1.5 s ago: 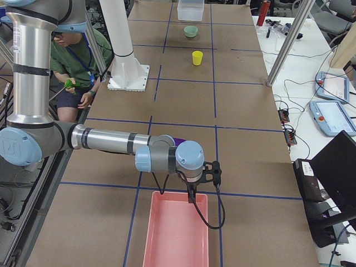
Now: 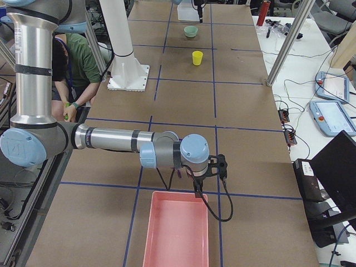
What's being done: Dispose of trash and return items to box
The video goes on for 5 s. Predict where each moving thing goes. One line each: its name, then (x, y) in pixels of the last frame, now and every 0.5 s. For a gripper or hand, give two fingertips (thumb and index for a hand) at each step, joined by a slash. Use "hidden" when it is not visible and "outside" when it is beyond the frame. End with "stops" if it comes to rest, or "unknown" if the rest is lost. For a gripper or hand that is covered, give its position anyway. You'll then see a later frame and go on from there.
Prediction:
purple cloth: (176, 154) (176, 154) (176, 154) (176, 154) (176, 154) (176, 154) (176, 154) (176, 154) (176, 154) (176, 153) (178, 147)
yellow cup: (197, 58) (197, 58) (197, 58) (197, 58) (197, 58) (200, 53) (206, 39) (212, 28) hidden hidden hidden
green-handled reacher tool: (67, 111) (68, 111) (68, 110) (69, 110) (70, 110) (72, 108) (73, 101) (72, 100) hidden hidden hidden
hand on the left: (67, 108)/(65, 113) (74, 99)/(74, 103) (81, 90)/(82, 94) (87, 83)/(89, 87) (87, 83)/(89, 88) (87, 83)/(89, 88) outside outside outside outside outside
hand on the right: (64, 115)/(66, 121) (65, 112)/(66, 118) (65, 109)/(66, 116) (66, 107)/(67, 114) (67, 107)/(68, 114) (67, 107)/(68, 114) (66, 106)/(67, 114) (67, 110)/(69, 117) outside outside outside
robot's left gripper: (200, 22)/(201, 25) (196, 40)/(196, 45) (196, 48)/(196, 54) (197, 51)/(197, 57) (197, 54)/(198, 57) (198, 54)/(198, 54) (205, 38)/(205, 38) (215, 19)/(215, 20) (220, 2)/(220, 2) outside outside
robot's right gripper: (198, 172)/(199, 193) (198, 171)/(199, 192) (198, 171)/(199, 192) (198, 171)/(199, 192) (198, 170)/(199, 191) (199, 166)/(200, 187) (202, 146)/(202, 164) (193, 138)/(191, 153) (183, 138)/(180, 151) (177, 143)/(174, 155) (176, 145)/(176, 146)

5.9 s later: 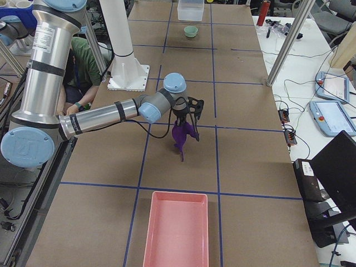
purple cloth: (182, 135) (187, 138) (191, 140) (192, 150) (190, 165) (190, 183) (193, 203) (189, 220) (186, 238) (184, 240) (184, 237)
green-handled reacher tool: hidden hidden hidden hidden hidden hidden hidden hidden (65, 131) (65, 124) (65, 115)
robot's left gripper: outside outside (195, 3)/(195, 3) (193, 6)/(193, 7) (195, 3)/(194, 7) outside/(202, 1) (204, 9)/(203, 13) (203, 17)/(202, 21) (202, 18)/(201, 22) (197, 22)/(196, 26) (193, 26)/(191, 30)
robot's right gripper: (184, 123)/(184, 123) (190, 119)/(190, 119) (196, 123)/(196, 123) (194, 137)/(194, 138) (192, 148)/(192, 148) (191, 168)/(191, 168) (196, 199)/(196, 200) (194, 223)/(194, 224) (187, 230)/(188, 234) (187, 220)/(190, 244) (196, 199)/(199, 226)

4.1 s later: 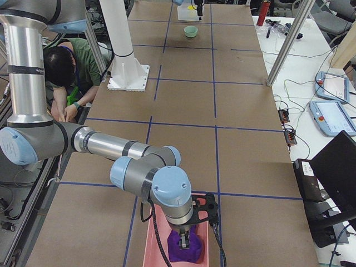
pale green bowl: (191, 31) (191, 31) (191, 31) (190, 31) (190, 30) (190, 26) (191, 19) (195, 10) hidden hidden hidden
green-handled reacher tool: (65, 131) (65, 122) (66, 113) (66, 111) (66, 110) (66, 112) (65, 119) (62, 139) hidden hidden hidden
hand on the left: (63, 115)/(63, 121) (66, 115)/(65, 120) (68, 115)/(66, 120) (68, 114)/(66, 119) (68, 114)/(66, 119) (66, 112)/(66, 118) (66, 109)/(66, 114) (68, 103)/(68, 109) (71, 106)/(70, 112) (74, 109)/(72, 114) (76, 109)/(75, 114)
robot's left gripper: (201, 19)/(200, 23) (196, 24)/(195, 27) (192, 27)/(191, 31) (191, 30)/(190, 32) (191, 30)/(191, 30) (189, 26)/(189, 26) (192, 17)/(192, 17) (197, 3)/(197, 3) outside outside outside
robot's right gripper: (186, 228)/(187, 238) (189, 216)/(192, 244) (198, 190)/(201, 215) (201, 167)/(205, 190) (197, 160)/(201, 181) (195, 155)/(197, 174) (189, 163)/(191, 181) stops

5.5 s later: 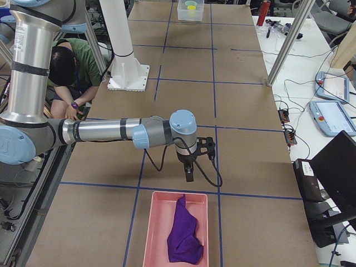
hand on the left: (77, 109)/(77, 115) (77, 109)/(77, 115) (77, 110)/(76, 115) (79, 110)/(78, 116) (82, 110)/(80, 117) (85, 110)/(83, 118) (84, 111)/(80, 118) stops
robot's right gripper: (189, 161)/(191, 180) (189, 161)/(191, 180) (188, 162)/(190, 181) (188, 164)/(189, 183) (188, 165)/(189, 183) (186, 167)/(187, 186) (187, 165)/(187, 184) (195, 161)/(195, 180) (201, 163)/(201, 182) stops

